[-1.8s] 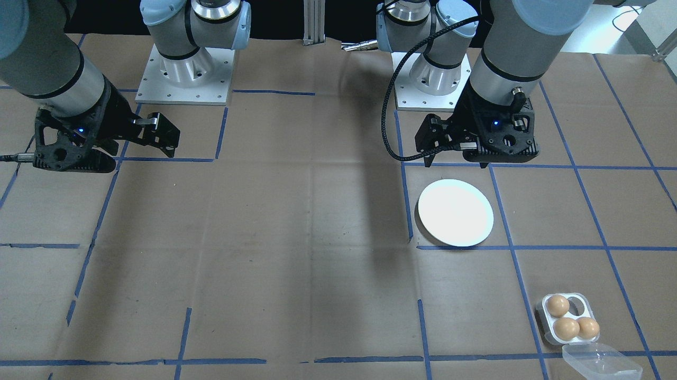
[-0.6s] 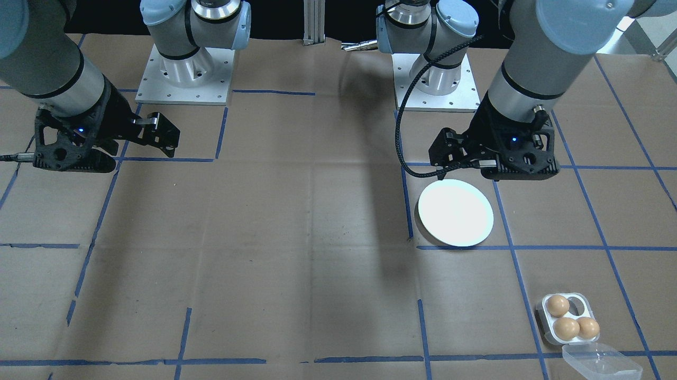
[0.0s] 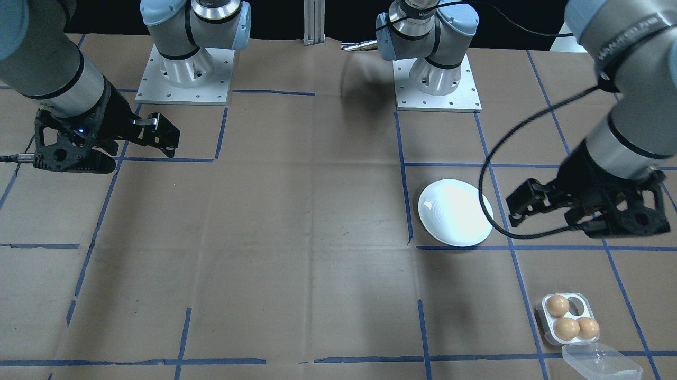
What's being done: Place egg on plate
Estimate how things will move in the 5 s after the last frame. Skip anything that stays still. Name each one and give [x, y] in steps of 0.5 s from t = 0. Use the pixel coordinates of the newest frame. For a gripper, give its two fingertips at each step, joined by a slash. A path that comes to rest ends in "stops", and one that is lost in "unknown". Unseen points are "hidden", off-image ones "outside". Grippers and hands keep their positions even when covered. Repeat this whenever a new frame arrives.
brown egg: [557, 306] [557, 306] [557, 306] [557, 306] [558, 306] [558, 307] [559, 308] [561, 309] [563, 309] [576, 298] [527, 261]
robot's left gripper: [576, 227]/[524, 229] [635, 283]/[585, 284] [617, 298]/[573, 299] [589, 302]/[548, 302] [587, 297]/[548, 297] [577, 304]/[543, 304] [572, 306]/[545, 306] [568, 307]/[551, 307] [564, 307]/[559, 307] [573, 296]/[573, 296] [549, 253]/[549, 253]

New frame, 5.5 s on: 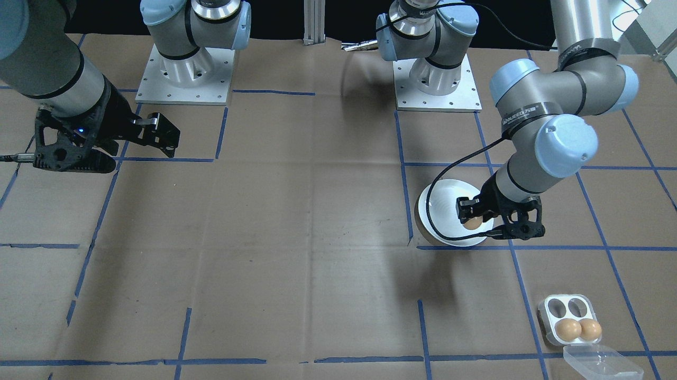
robot's left gripper: [472, 220]/[472, 220] [474, 210]/[439, 212] [487, 211]/[450, 213] [513, 195]/[470, 195] [565, 216]/[518, 209] [616, 257]/[566, 240] [635, 308]/[594, 268] [643, 341]/[612, 296] [621, 342]/[594, 300] [608, 345]/[583, 304] [601, 346]/[578, 308]

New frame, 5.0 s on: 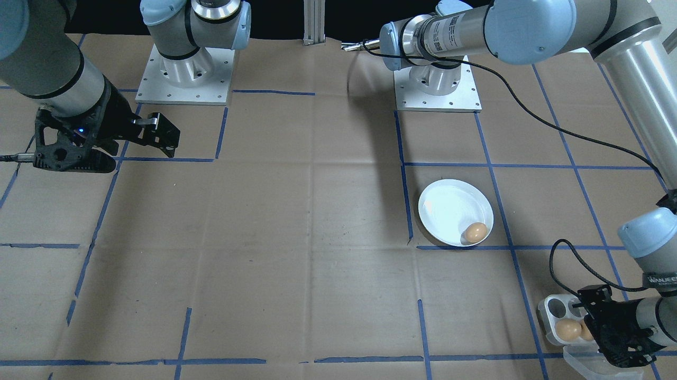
brown egg: [590, 329] [590, 329] [589, 329] [590, 329] [592, 329] [593, 327] [575, 289] [557, 252] [523, 240] [487, 234] [450, 227]
robot's left gripper: [601, 347]/[578, 308] [596, 343]/[577, 312] [596, 341]/[580, 315] [594, 336]/[583, 320] [594, 335]/[585, 322] [602, 333]/[594, 321] [617, 302]/[607, 291] [573, 254]/[561, 248] [495, 223]/[483, 222] [474, 226]/[442, 225] [478, 221]/[442, 221]

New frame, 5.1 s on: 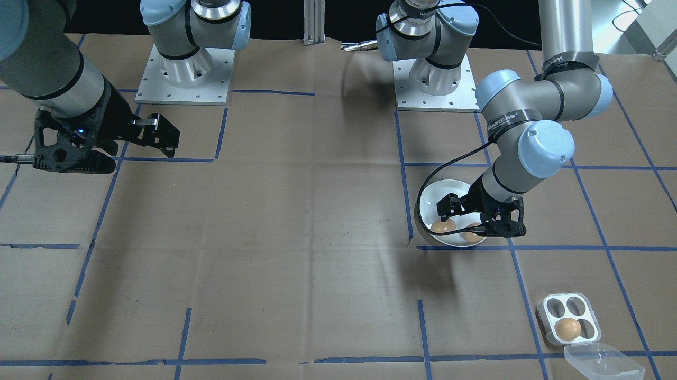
brown egg: [568, 329] [568, 329] [568, 329] [568, 329] [568, 329] [568, 329] [569, 330] [571, 330] [570, 317] [569, 294] [568, 271]
robot's left gripper: [480, 220]/[444, 219] [511, 209]/[469, 209] [555, 231]/[510, 236] [616, 283]/[572, 289] [624, 323]/[582, 325] [598, 330]/[559, 332] [588, 331]/[557, 332] [582, 331]/[561, 332] [576, 331]/[566, 331] [585, 318]/[575, 318] [574, 265]/[565, 265]

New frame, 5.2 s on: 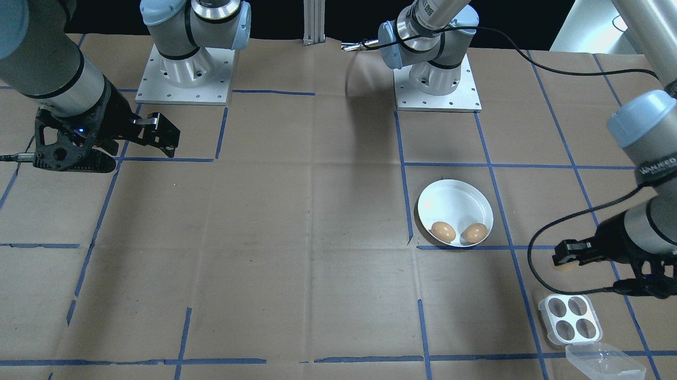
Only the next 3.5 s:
brown egg: [567, 261] [531, 248] [496, 235] [460, 222] stops
robot's left gripper: [543, 244]/[535, 245] [478, 221]/[471, 221] [481, 219]/[446, 221] [488, 213]/[450, 215] [504, 184]/[463, 189] [488, 155]/[445, 161] [486, 144]/[437, 149] [481, 150]/[430, 154]

